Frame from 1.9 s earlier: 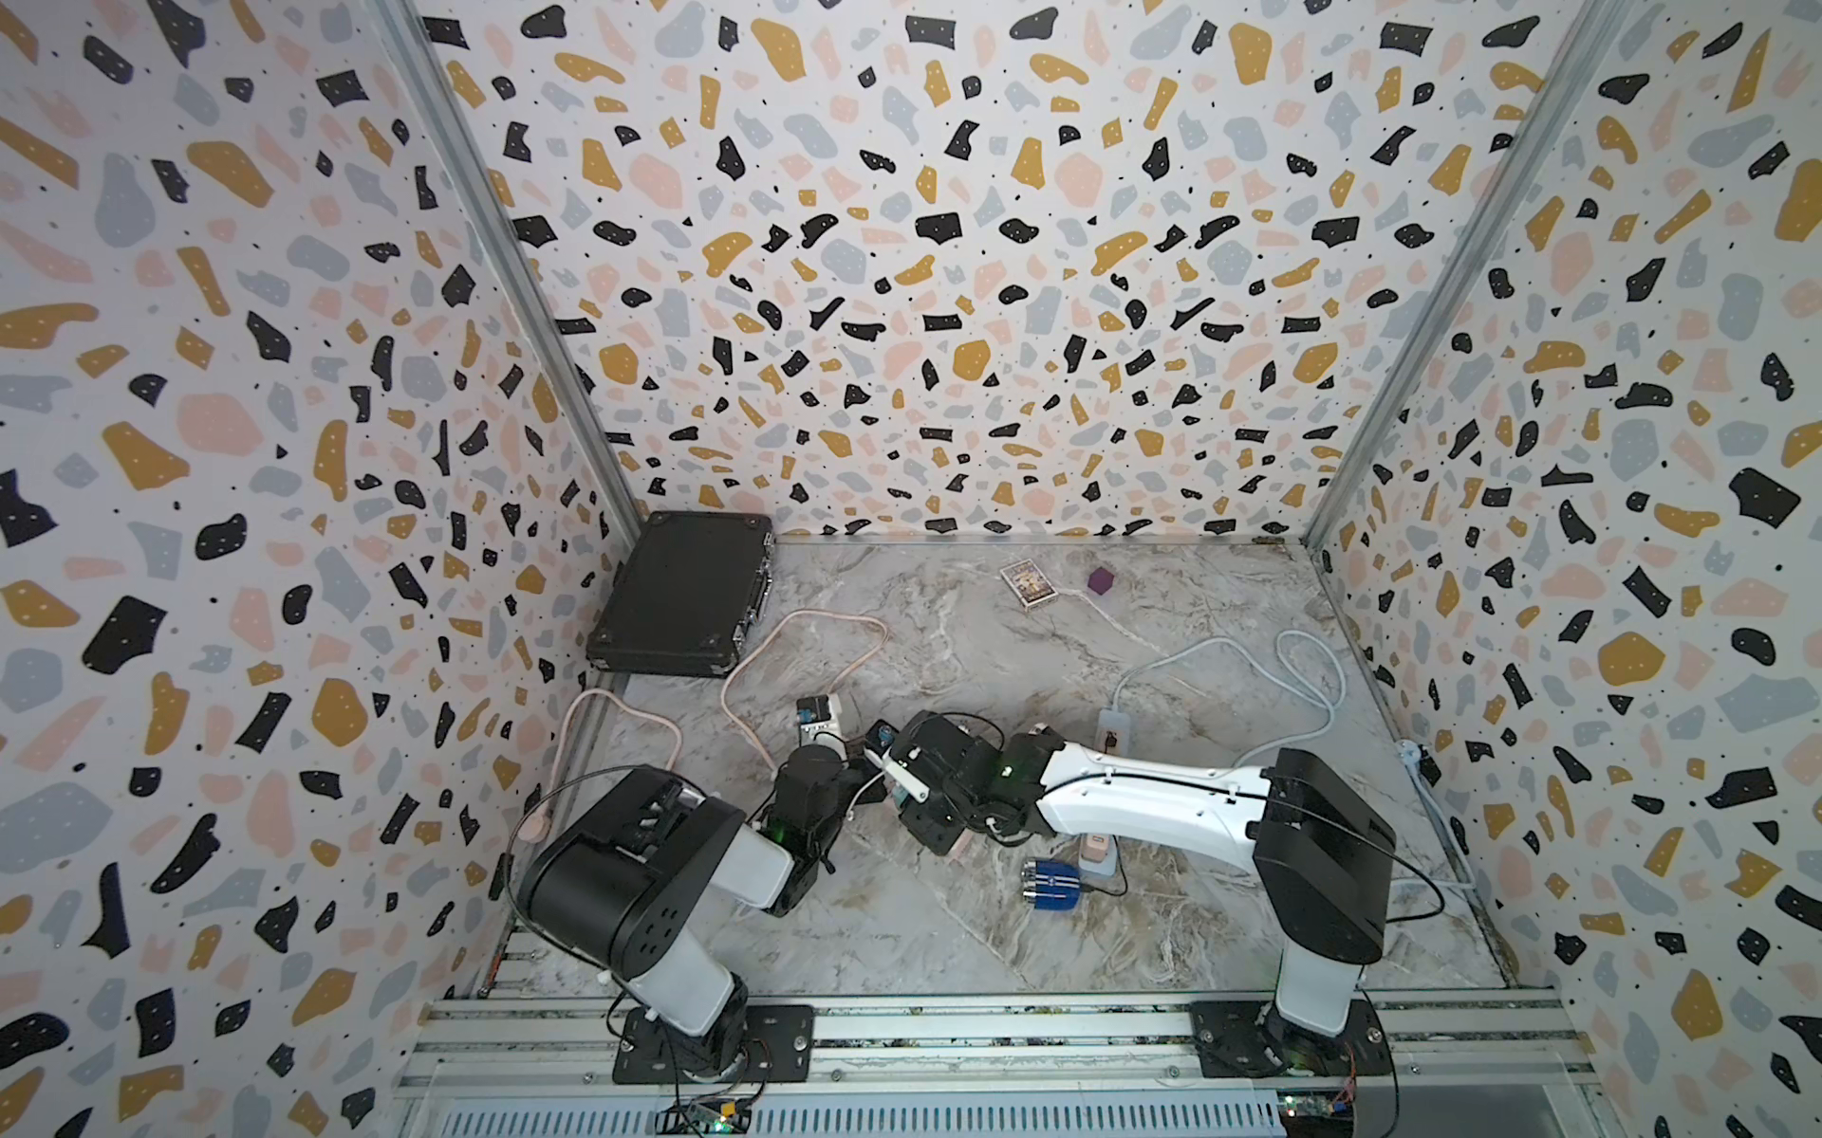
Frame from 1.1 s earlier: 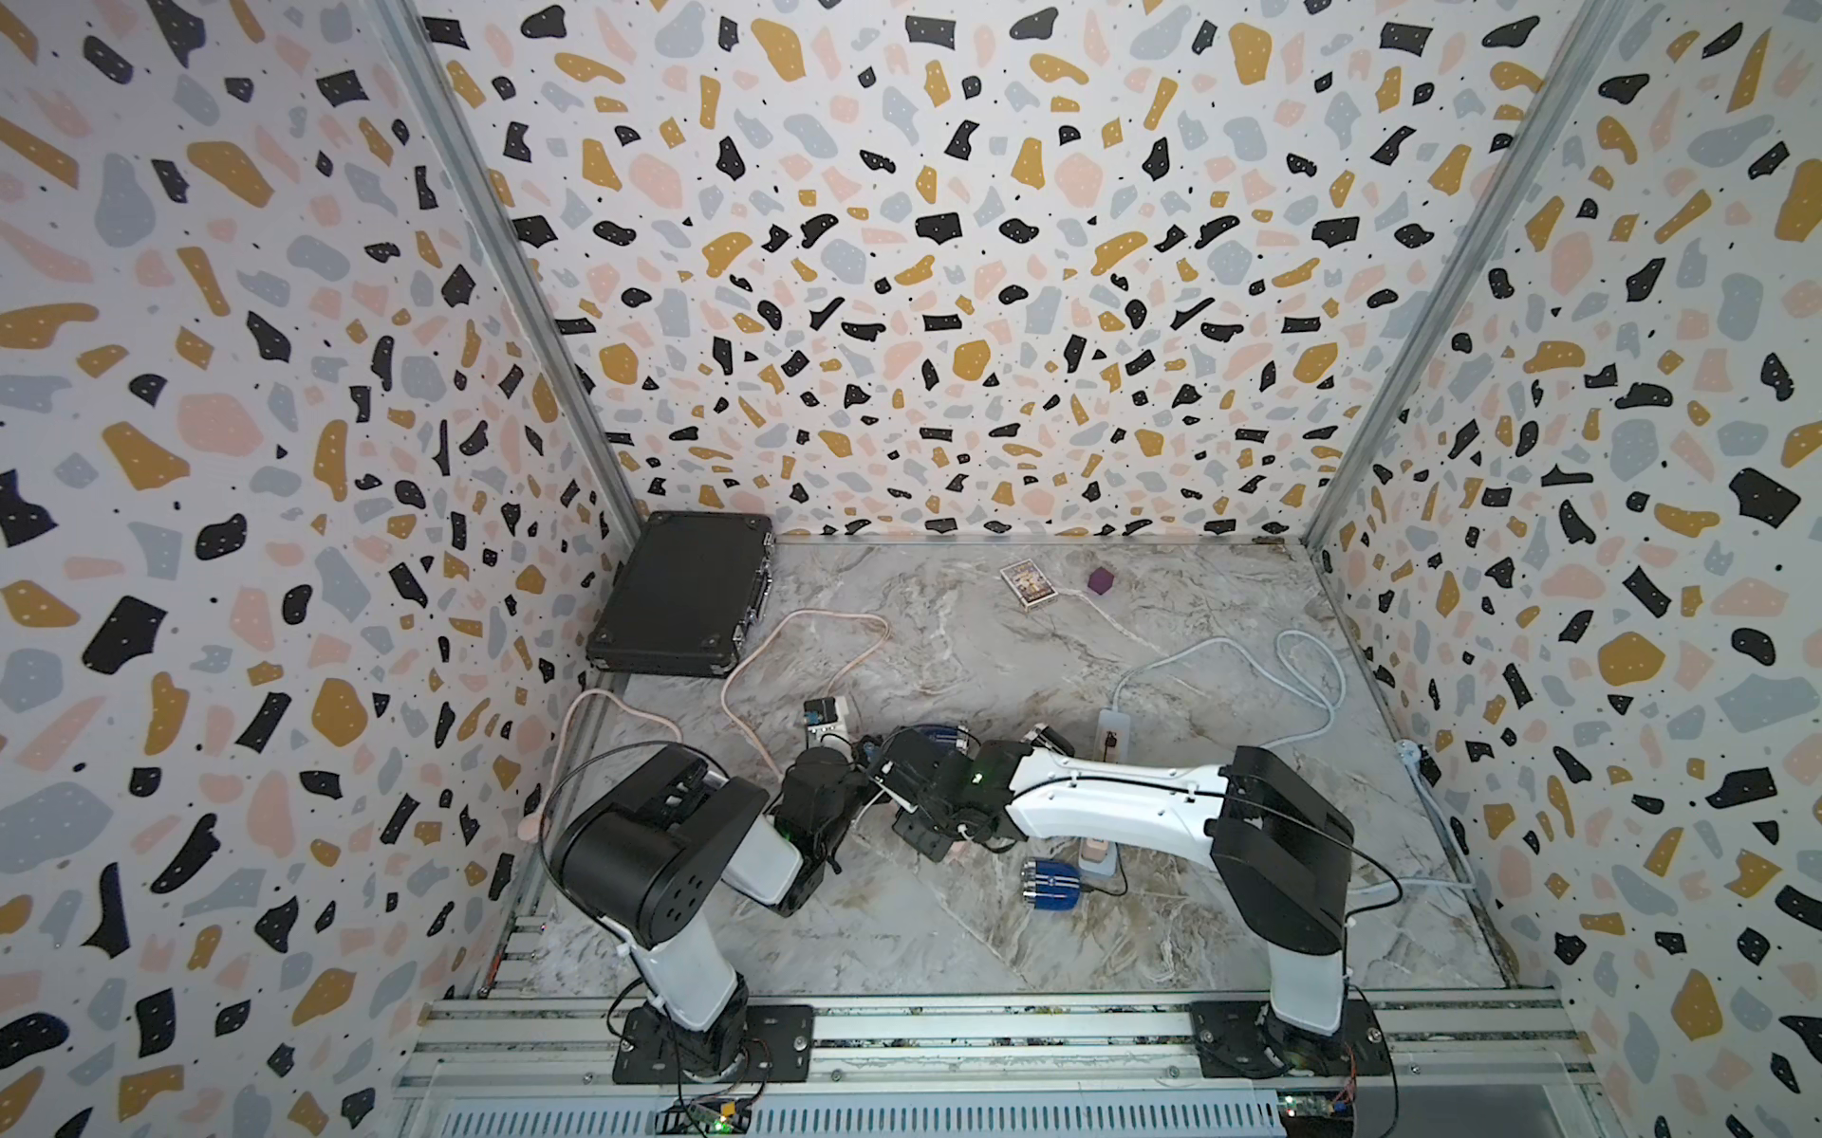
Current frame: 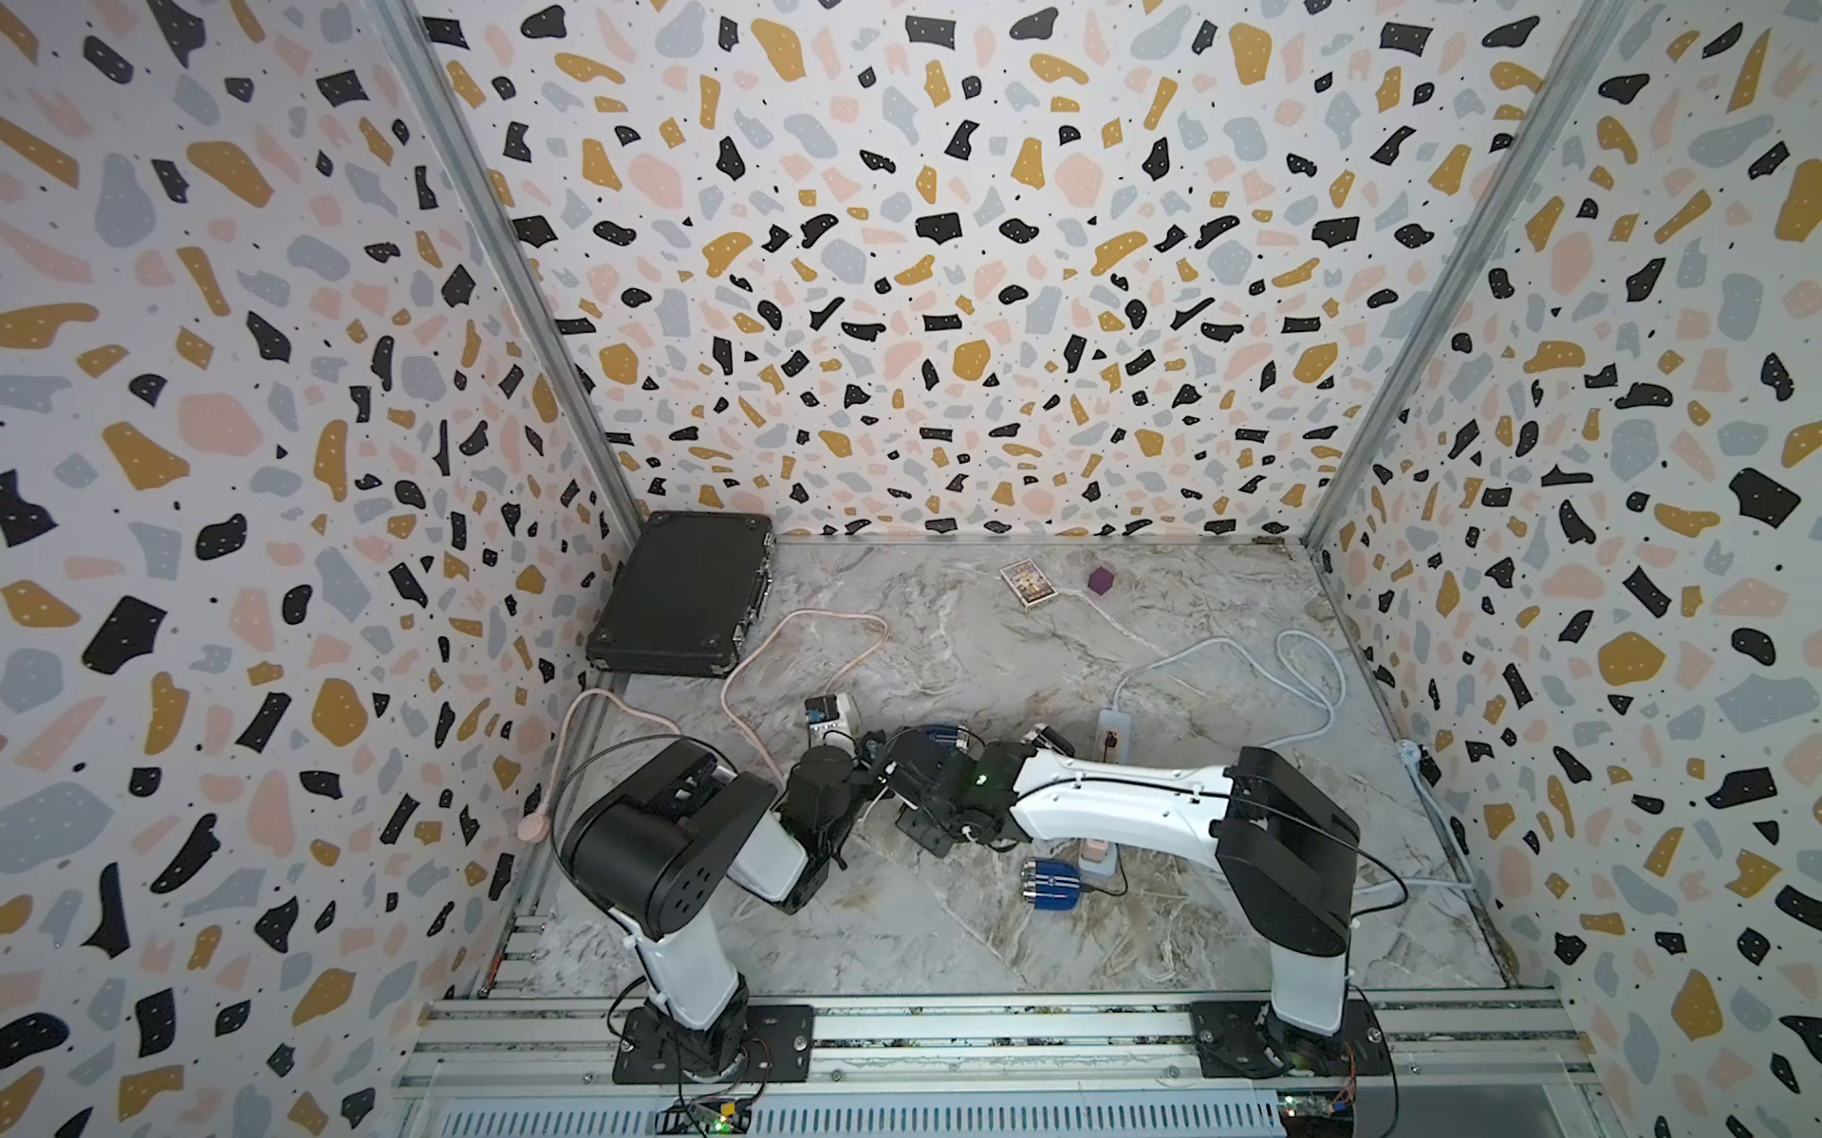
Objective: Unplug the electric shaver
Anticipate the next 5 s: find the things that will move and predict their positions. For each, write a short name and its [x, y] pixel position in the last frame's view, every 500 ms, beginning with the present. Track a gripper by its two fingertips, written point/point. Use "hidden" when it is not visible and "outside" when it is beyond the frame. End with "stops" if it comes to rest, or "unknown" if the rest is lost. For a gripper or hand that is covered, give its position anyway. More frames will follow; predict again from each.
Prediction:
robot's left gripper: [882, 744]/[884, 744] [881, 744]/[882, 743] [857, 786]/[859, 785] [843, 773]/[861, 772] [837, 781]/[858, 780] [830, 763]/[852, 762] [806, 754]/[827, 751] [852, 744]/[865, 743] [867, 755]/[875, 754] [872, 753]/[873, 753] [888, 762]/[889, 762]
robot's right gripper: [916, 808]/[929, 790] [911, 799]/[924, 781] [888, 784]/[902, 768] [901, 814]/[915, 797] stops

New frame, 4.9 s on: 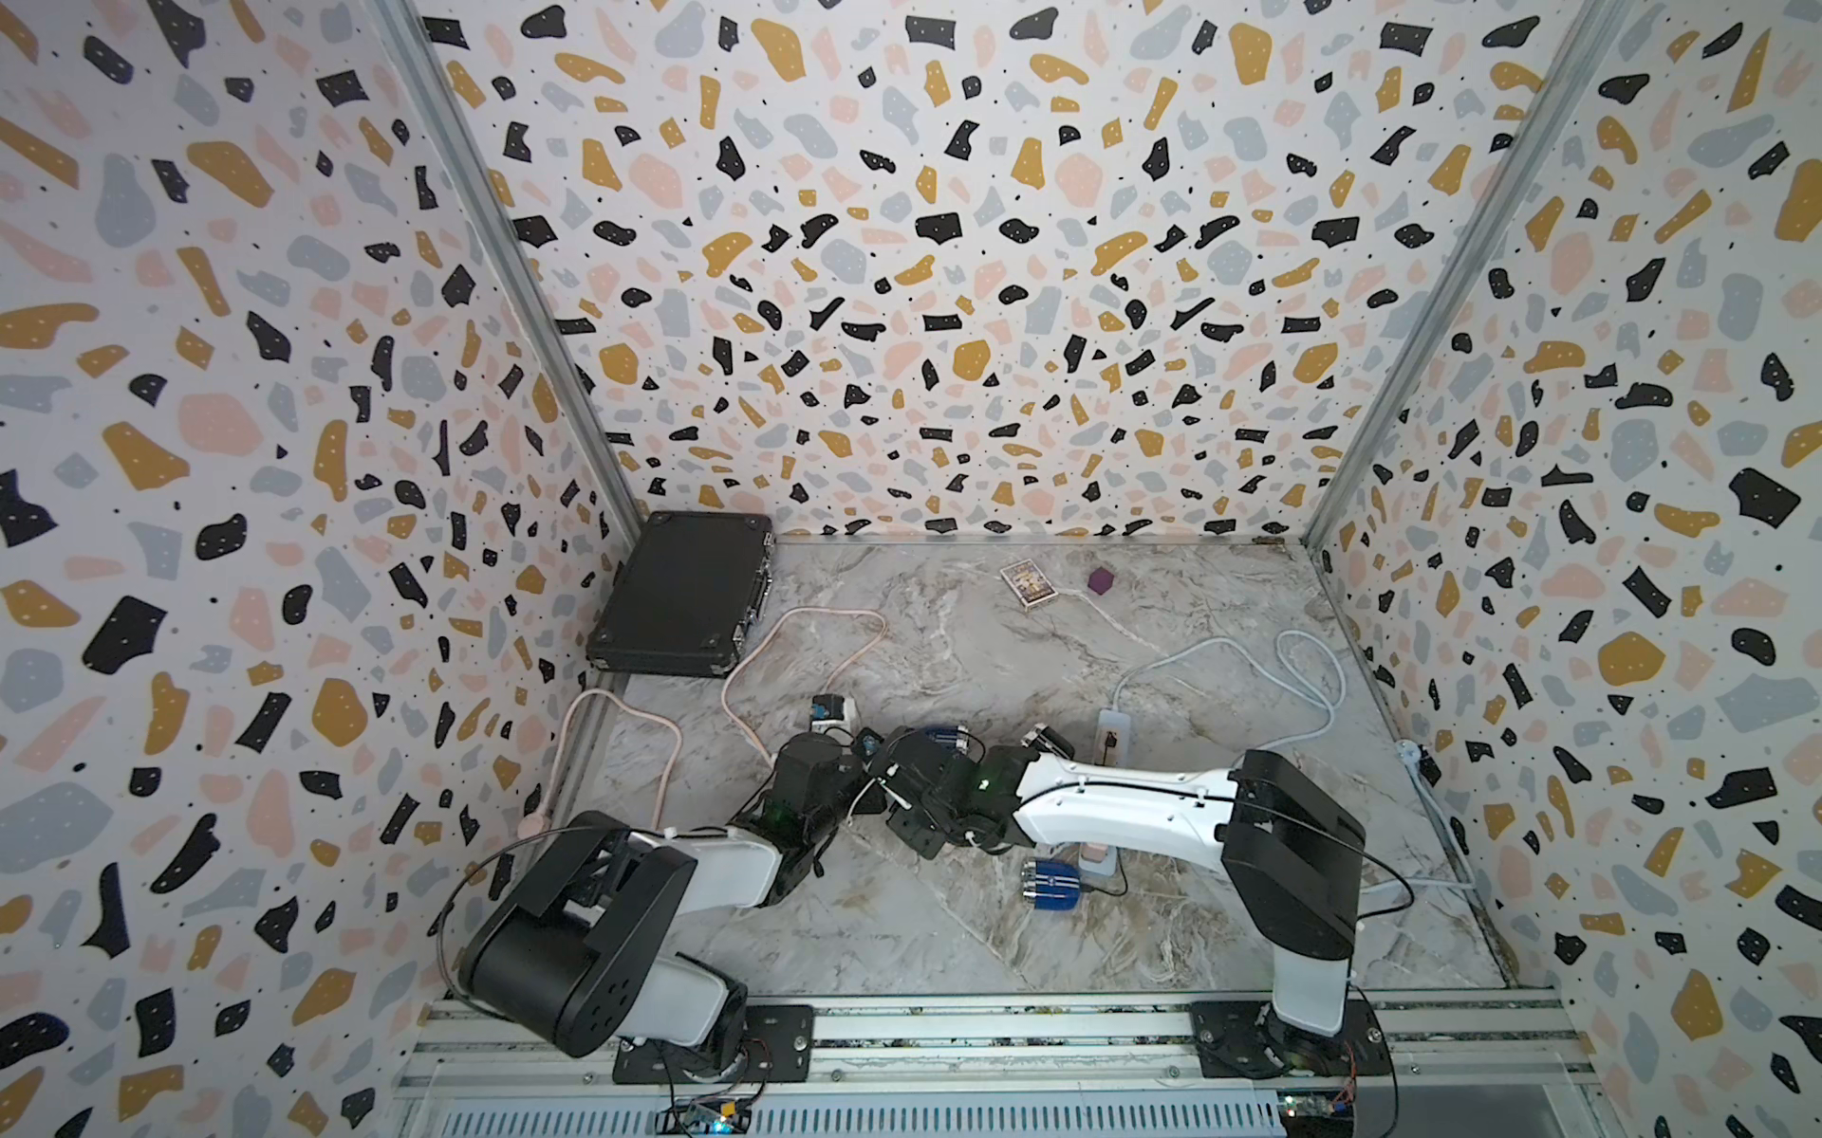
robot's left gripper: [882, 760]/[883, 760] [892, 763]/[893, 763] [893, 763]/[894, 763] [888, 767]/[889, 767] [855, 744]/[880, 745] [844, 769]/[875, 770] [840, 767]/[873, 769] [839, 770]/[871, 773] [835, 767]/[869, 770] [811, 738]/[858, 742] [784, 729]/[836, 731]
robot's right gripper: [905, 807]/[918, 790] [910, 807]/[923, 790] [913, 791]/[927, 775] [915, 727]/[931, 712] [933, 702]/[947, 693] [929, 701]/[942, 700] [923, 688]/[936, 690] [925, 686]/[949, 692] [936, 694]/[965, 701] [929, 794]/[961, 765] [947, 832]/[978, 797]

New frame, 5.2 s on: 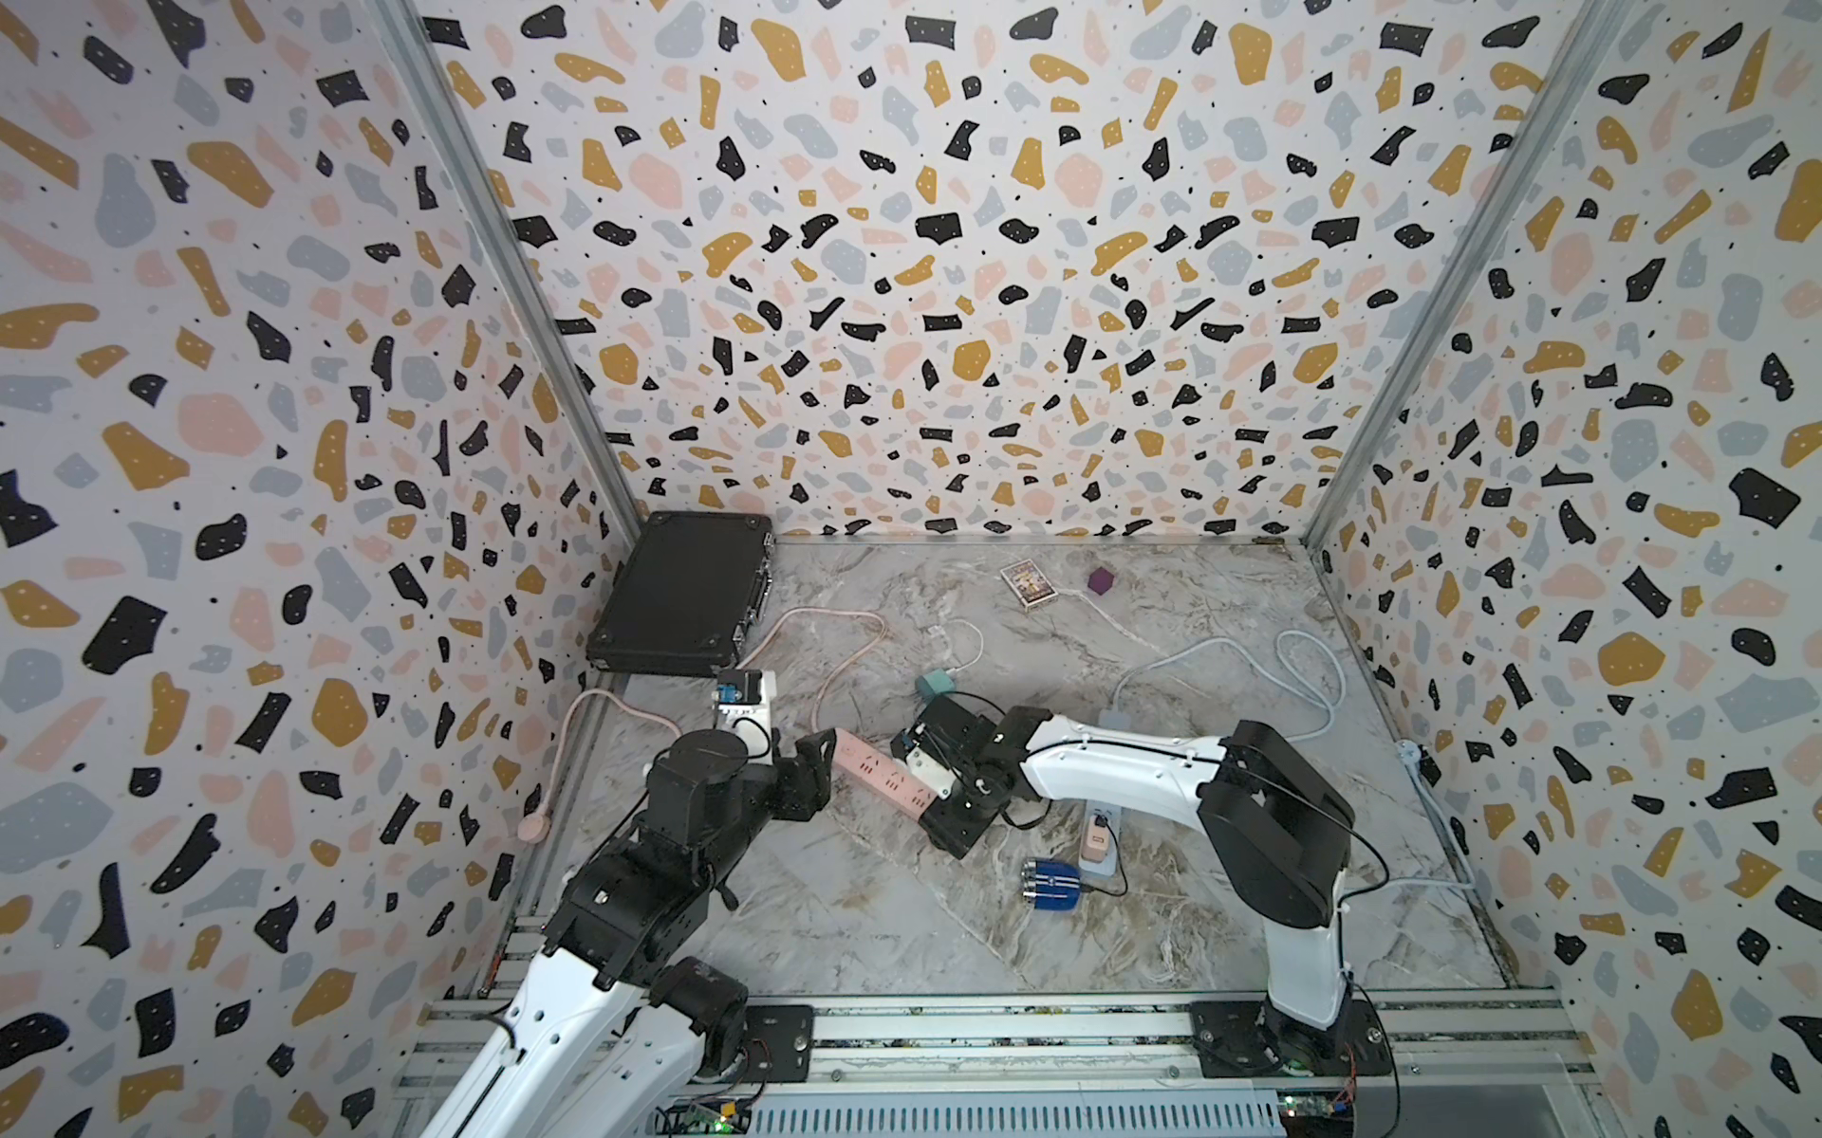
pink power strip: [897, 782] [888, 780] [817, 774] hidden hidden hidden hidden [797, 757] stops
robot's left gripper: [780, 731]/[833, 733] [776, 735]/[829, 736] [757, 738]/[813, 738] [756, 739]/[813, 739] [765, 737]/[824, 738] [863, 735]/[924, 758] [936, 771]/[985, 823] [995, 831]/[1025, 910] [1032, 850]/[1053, 932] [1055, 848]/[1073, 929] [1056, 856]/[1072, 927]
robot's right gripper: [934, 844]/[964, 807] [925, 839]/[944, 813] [844, 833]/[864, 807] [826, 803]/[852, 774] [903, 750]/[939, 715] [1065, 789]/[1112, 766] [1094, 799]/[1141, 776] [1128, 819]/[1181, 794] stops

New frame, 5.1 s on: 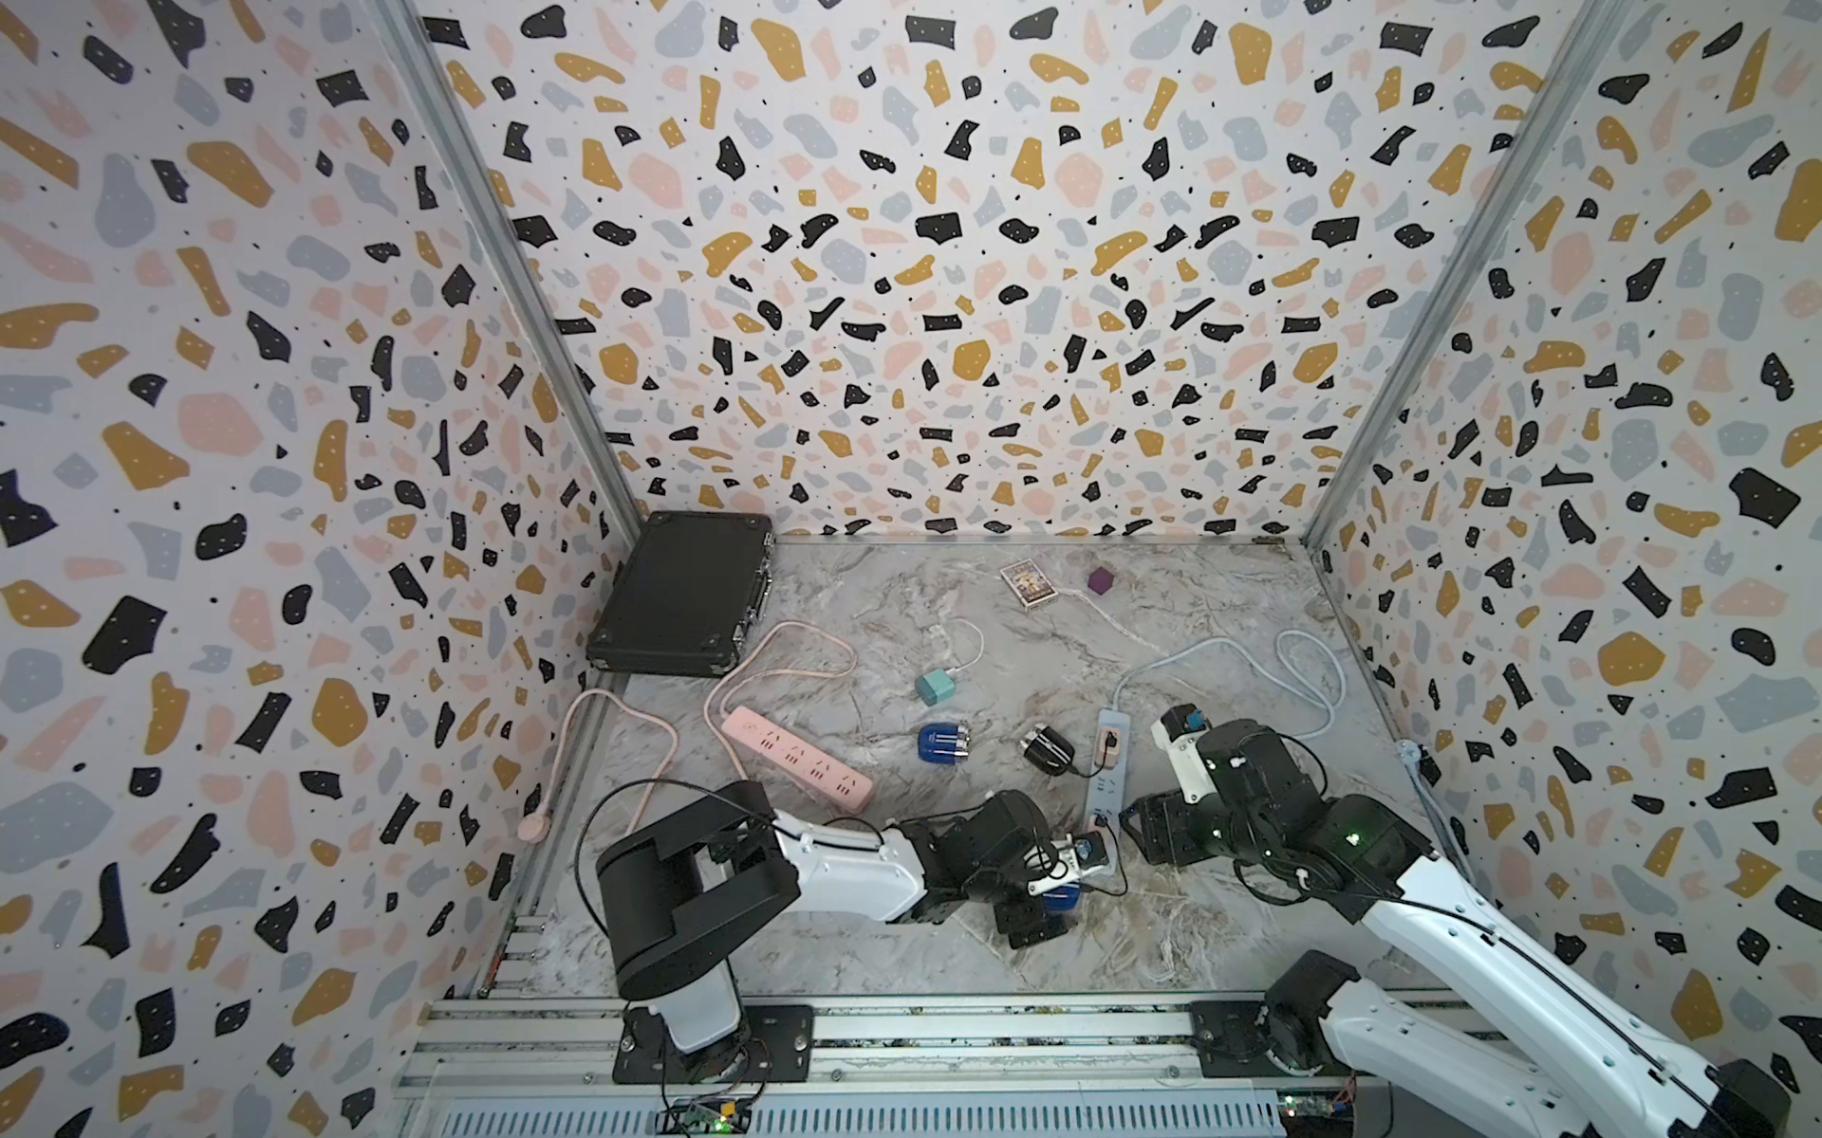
blue electric shaver: [1053, 885] [1053, 885] [1053, 883] [1049, 872] [1044, 853] [1040, 841] stops
thin black charging cable: [1110, 876] [1111, 874] [1113, 864] [1113, 859] [1109, 843] [1102, 835] stops
robot's left gripper: [1057, 854]/[1073, 925] [1049, 855]/[1064, 915] [1048, 863]/[1060, 907] [1048, 843]/[1061, 890] [1033, 826]/[1047, 873] [1032, 807]/[1049, 853] stops
robot's right gripper: [1122, 818]/[1173, 805] [1122, 819]/[1173, 806] [1122, 819]/[1173, 806] [1119, 814]/[1169, 802] [1120, 796]/[1159, 793] [1088, 823]/[1109, 837] [1083, 805]/[1095, 819] [1079, 815]/[1087, 828] stops

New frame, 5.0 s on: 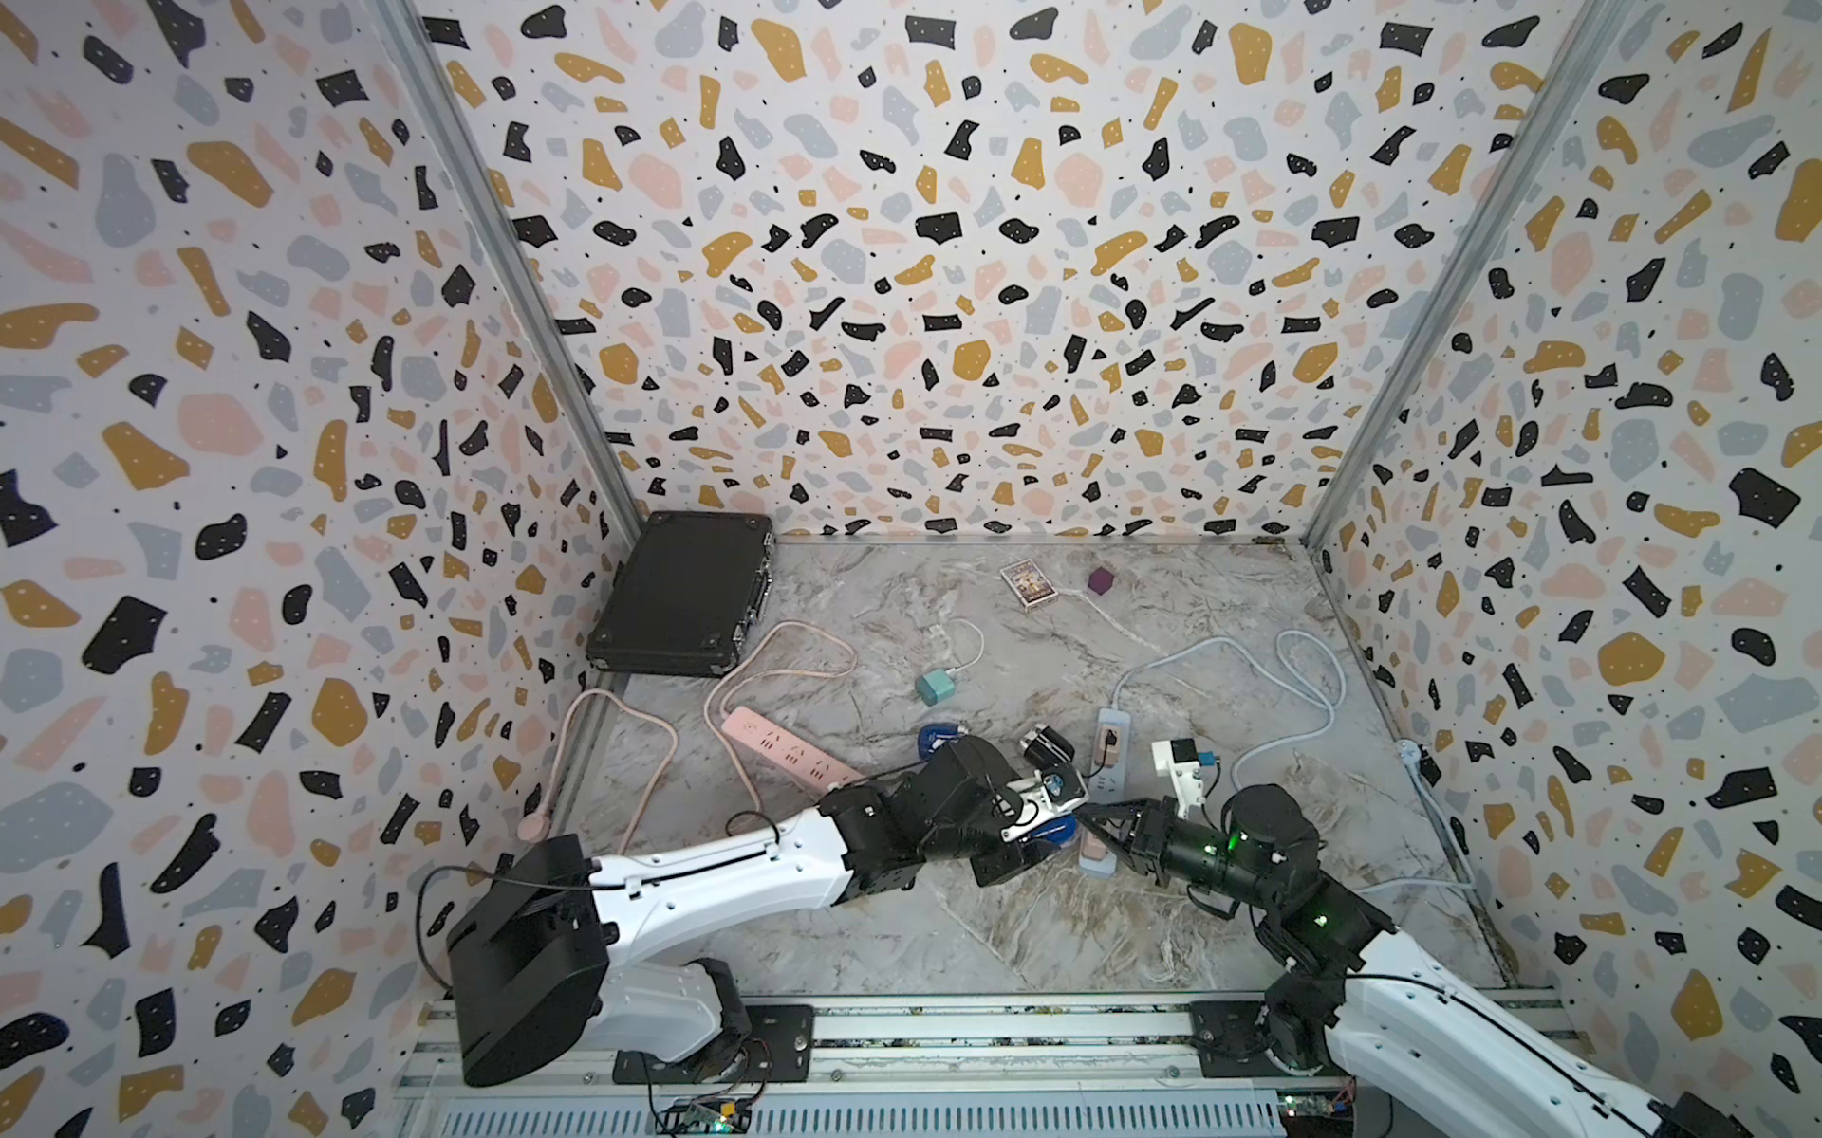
blue electric shaver: [1045, 831] [1042, 828] [1042, 828] [1042, 828] [1042, 828] [1042, 829] [1043, 832] [1046, 833] [1050, 831] [1023, 816] [988, 798]
robot's left gripper: [1038, 799]/[1055, 846] [1036, 796]/[1054, 843] [1035, 797]/[1053, 844] [1033, 800]/[1050, 846] [1033, 800]/[1050, 846] [1034, 798]/[1052, 845] [1035, 800]/[1052, 847] [1038, 801]/[1054, 849] [1040, 800]/[1057, 848] [1024, 809]/[1040, 857] [986, 782]/[1009, 824]
robot's right gripper: [1079, 813]/[1080, 816] [1075, 809]/[1080, 819] [1078, 805]/[1081, 814] [1072, 804]/[1076, 812] [1071, 805]/[1072, 808] [1075, 806]/[1075, 808] [1079, 805]/[1080, 807] [1083, 807]/[1084, 809] [1087, 808]/[1088, 809] [1107, 790]/[1109, 792] [1098, 795]/[1099, 797]

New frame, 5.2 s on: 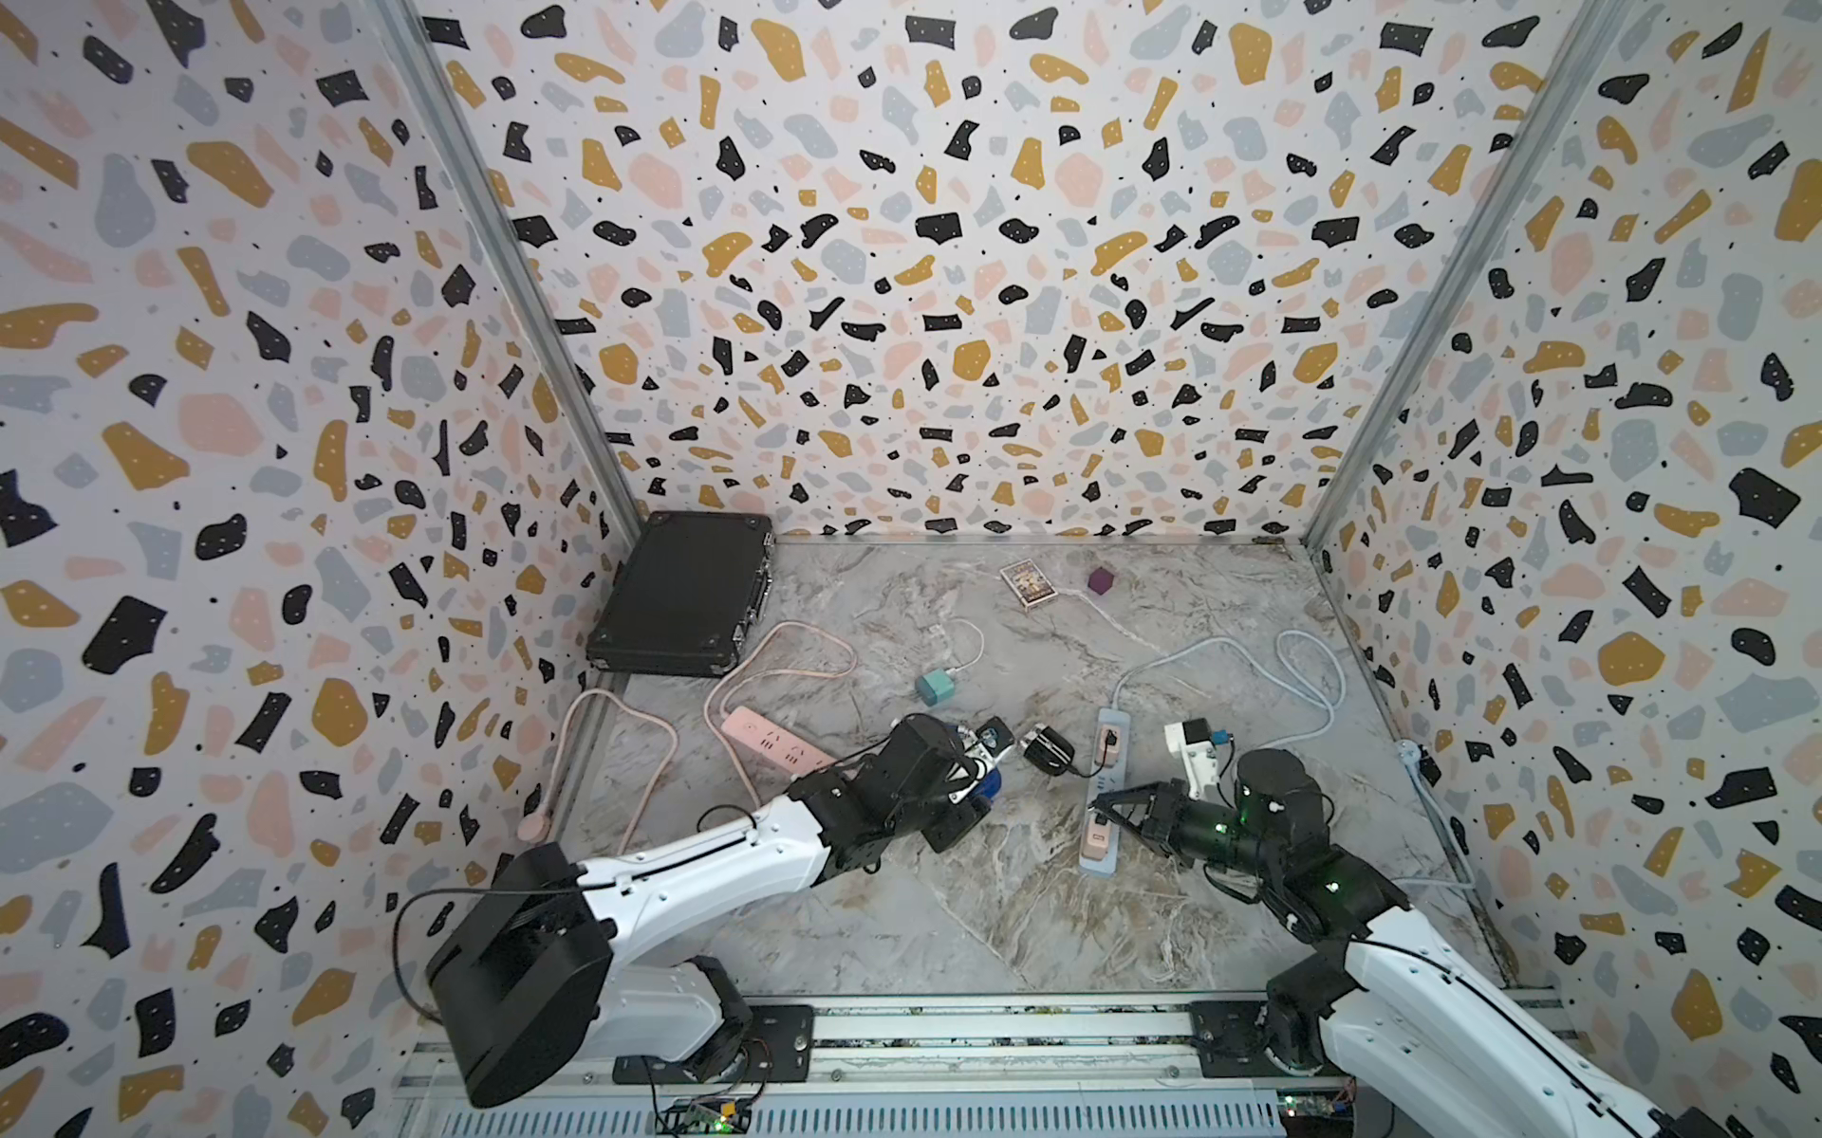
thin black charging cable: [1102, 814] [1101, 826] [1100, 838] [1100, 849] [1105, 853] [1110, 857] [1113, 859] [1113, 859] [1124, 869] [1143, 887] [1162, 904]
robot's left gripper: [959, 765]/[986, 801] [945, 782]/[973, 814] [927, 781]/[956, 809] [926, 778]/[962, 810] [924, 761]/[969, 800] [918, 733]/[970, 774] [912, 736]/[966, 778] [907, 740]/[962, 784] [907, 738]/[963, 781] [913, 738]/[968, 782] [1002, 728]/[1049, 785]
robot's right gripper: [1099, 800]/[1100, 802] [1086, 824]/[1092, 827] [1069, 832]/[1089, 840] [1079, 862]/[1108, 866] [1111, 851]/[1153, 850] [1087, 823]/[1133, 816] [1085, 842]/[1129, 833] [1071, 838]/[1111, 829] [1090, 838]/[1113, 833] [1125, 862]/[1145, 854] [1130, 873]/[1150, 866]

